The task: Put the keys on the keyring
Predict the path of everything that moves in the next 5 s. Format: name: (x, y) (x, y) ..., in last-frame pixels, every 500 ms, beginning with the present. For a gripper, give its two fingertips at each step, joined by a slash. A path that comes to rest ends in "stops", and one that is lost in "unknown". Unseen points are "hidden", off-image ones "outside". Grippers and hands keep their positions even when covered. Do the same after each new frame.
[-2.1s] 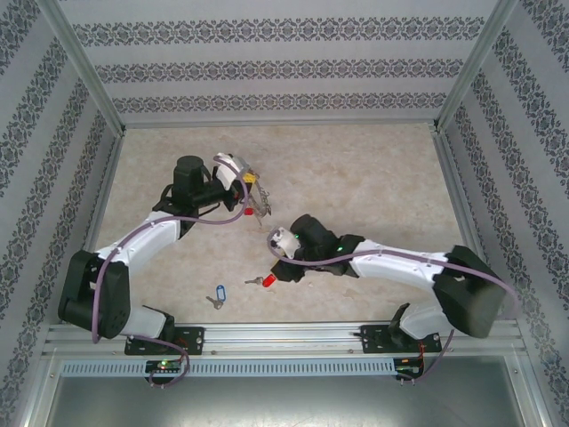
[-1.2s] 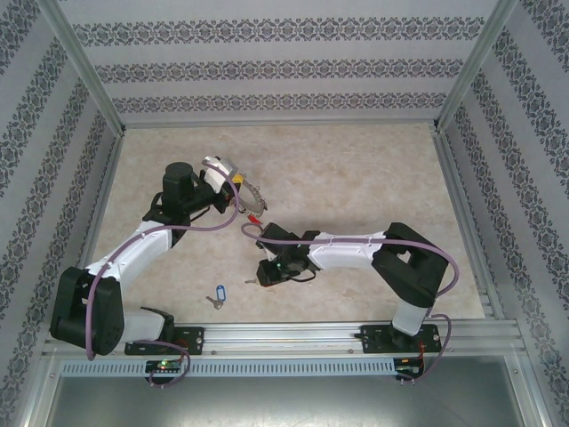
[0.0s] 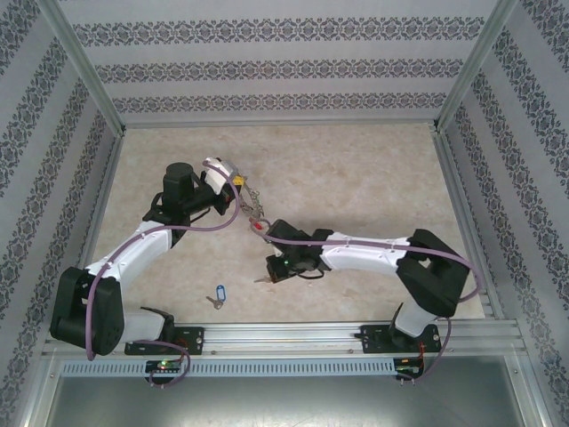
key with red tag: (268, 279) (307, 262) (321, 256) (325, 266) (317, 251) (317, 246) stops
robot's right gripper: (273, 273)/(273, 272) (314, 255)/(314, 255) (328, 252)/(328, 252) (324, 259)/(324, 259) (315, 238)/(317, 237) (310, 235)/(315, 235) (309, 234)/(317, 233) (311, 236)/(319, 235) (310, 237)/(317, 235) (314, 237)/(318, 236) (315, 237)/(318, 236)

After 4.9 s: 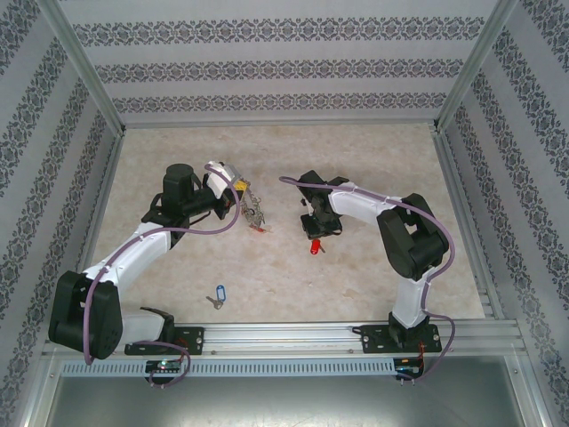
large metal keyring with tagged keys: (252, 205) (252, 205) (252, 205) (252, 205) (265, 214) (278, 224) (291, 233) stops
key with red tag: (317, 246) (317, 246) (317, 246) (317, 246) (315, 238) (313, 230) (311, 222) (304, 223) (299, 224) (297, 227) (298, 220)
robot's left gripper: (246, 187)/(246, 187) (246, 187)/(246, 187) (246, 187)/(246, 187) (246, 187)/(246, 187) (246, 187)/(247, 188) (267, 202)/(267, 203) (290, 219)/(290, 219) stops
robot's right gripper: (315, 237)/(318, 236) (316, 237)/(318, 236) (316, 235)/(320, 235) (315, 237)/(319, 236) (317, 235)/(317, 235) (315, 205)/(315, 205) (313, 215)/(313, 215) (305, 219)/(305, 218) (299, 218)/(299, 218) (294, 216)/(294, 216) (299, 211)/(299, 211)

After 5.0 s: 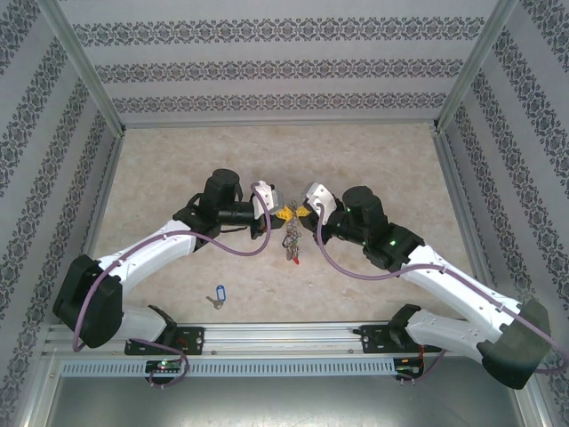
large metal keyring with tagged keys: (292, 232) (294, 235) (295, 239) (297, 242) (298, 244) (297, 248) stops
key with red tag: (298, 220) (295, 226) (292, 232) (290, 238) (289, 238) (291, 243) (297, 243) (303, 242) (306, 243) (310, 245) (311, 246)
robot's left gripper: (292, 217)/(292, 218) (292, 216)/(293, 217) (293, 222)/(294, 223) (293, 222)/(293, 223) (293, 224)/(293, 224) (296, 230)/(296, 231) (295, 235)/(295, 235) stops
robot's right gripper: (299, 211)/(299, 211) (302, 210)/(302, 210) (303, 217)/(303, 217) (302, 220)/(302, 219) (303, 221)/(307, 218) (306, 230)/(310, 221) (304, 236)/(307, 226) (300, 239)/(301, 231) stops

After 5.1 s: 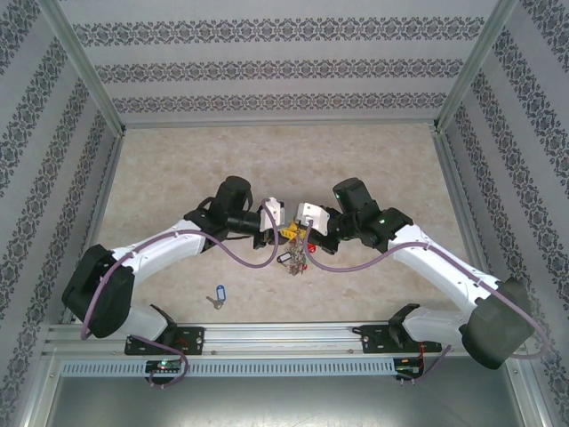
key with red tag: (311, 246) (311, 246) (304, 243) (296, 239) (294, 239) (297, 240) (303, 241) (296, 238) stops

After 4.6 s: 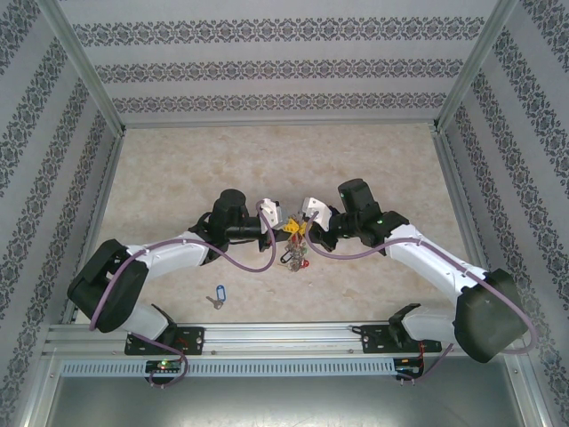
robot's right gripper: (301, 232)/(301, 231) (303, 231)/(303, 231) (303, 232)/(303, 232) (308, 237)/(310, 231) (312, 228)/(317, 219) (306, 222)/(313, 219) (304, 230)/(309, 223) (306, 233)/(307, 230) (308, 237)/(308, 237) (309, 237)/(311, 233) (310, 233)/(313, 225)

